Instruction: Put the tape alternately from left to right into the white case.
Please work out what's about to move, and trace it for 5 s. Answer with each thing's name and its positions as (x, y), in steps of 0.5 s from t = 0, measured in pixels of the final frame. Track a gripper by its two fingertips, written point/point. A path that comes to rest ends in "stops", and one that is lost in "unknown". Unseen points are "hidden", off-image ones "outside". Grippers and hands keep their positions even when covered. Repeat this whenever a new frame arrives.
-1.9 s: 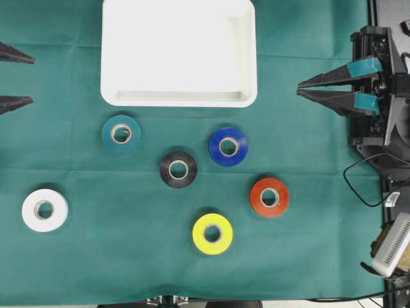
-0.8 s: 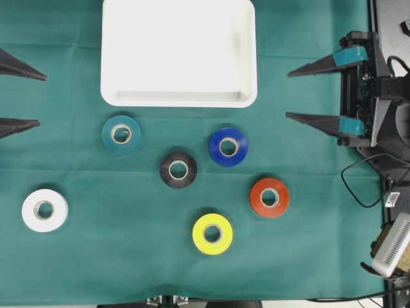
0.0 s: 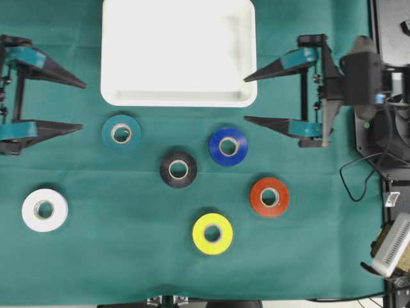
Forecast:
robot's left gripper: (83, 89)/(80, 127) (108, 99)/(106, 134) (111, 103)/(109, 137) stops
robot's right gripper: (250, 122)/(249, 74) (219, 130)/(219, 86) (209, 132)/(208, 88) (207, 148)/(203, 105) (199, 165)/(194, 122) (183, 168)/(178, 125) (156, 172)/(151, 131) (137, 174)/(131, 135) (129, 163)/(125, 125) (125, 161)/(122, 124) (123, 147)/(122, 135)

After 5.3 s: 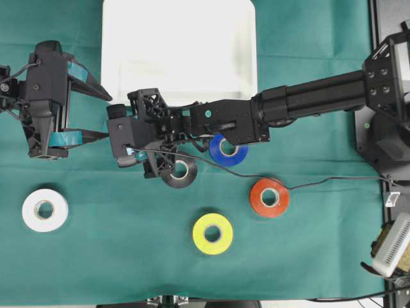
teal tape roll: (124, 131) (126, 122) (128, 113) (131, 95) (136, 63) (136, 62) (139, 64) hidden (141, 66) stops
robot's right gripper: (123, 147)/(122, 135) (121, 156)/(119, 143) (123, 156)/(122, 143) (131, 114)/(130, 101) (134, 81)/(135, 68) (133, 81)/(134, 69) (134, 86)/(136, 64) (133, 93)/(136, 58) (141, 131)/(139, 95) (158, 155)/(153, 118) (176, 156)/(170, 119)

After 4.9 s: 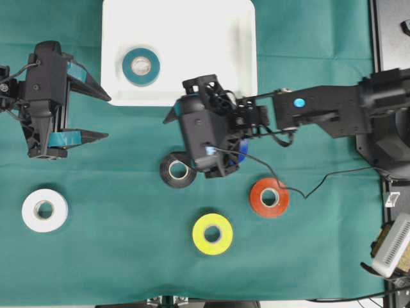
white tape roll: (45, 210) (45, 210) (45, 210) (45, 210) (45, 210) (45, 210) (45, 210) (45, 210) (46, 211) (53, 215) (64, 220)
robot's left gripper: (109, 103)/(107, 136) (108, 103)/(106, 136) (108, 106)/(106, 140) (108, 110)/(105, 143) (90, 138)/(84, 171) (74, 169)/(63, 201) (56, 174)/(46, 205) (56, 177)/(48, 206) (57, 182)/(49, 209) (55, 196)/(54, 199) (71, 207)/(70, 210)
robot's right gripper: (171, 156)/(166, 119) (194, 159)/(188, 120) (200, 159)/(193, 121) stops

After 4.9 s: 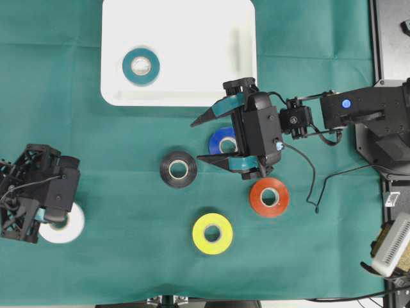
white tape roll: (61, 221) (75, 218) (97, 170) (113, 117) (120, 71) (128, 44) (131, 35) (135, 32) (138, 29) stops
robot's left gripper: (65, 203)/(64, 206) (79, 207)/(78, 211) (100, 154)/(100, 158) (112, 102)/(113, 105) (118, 57)/(119, 60) (128, 27)/(129, 30) (128, 20)/(130, 23) (122, 5)/(135, 35) (126, 10)/(137, 39) (127, 41)/(133, 72) (122, 90)/(121, 123)

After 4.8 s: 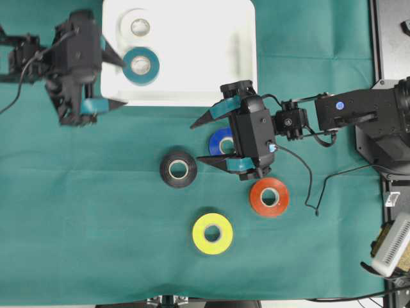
robot's left gripper: (125, 70)/(126, 103) (121, 112)/(116, 145) (120, 127)/(114, 160) stops
robot's right gripper: (200, 161)/(194, 124) (200, 161)/(194, 124) (200, 161)/(194, 124) (200, 162)/(194, 124) (204, 179)/(195, 142) (218, 218)/(203, 182) (225, 224)/(212, 190) (219, 231)/(208, 198) (212, 234)/(202, 201) (212, 233)/(202, 201) (207, 223)/(204, 213)

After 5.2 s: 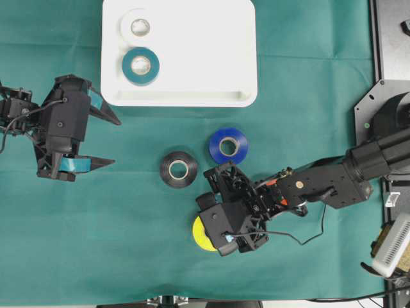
yellow tape roll: (212, 230) (210, 232) (212, 198) (214, 165) (217, 132) (224, 98) (228, 79) (228, 69) (221, 70) stops
robot's right gripper: (207, 223)/(204, 213) (206, 224)/(203, 214) (208, 222)/(205, 211) (208, 173)/(206, 162) (214, 122)/(214, 111) (230, 73)/(232, 63) (231, 58)/(234, 48) (232, 59)/(235, 48) (231, 73)/(241, 38) (233, 78)/(242, 43) (240, 107)/(245, 70)

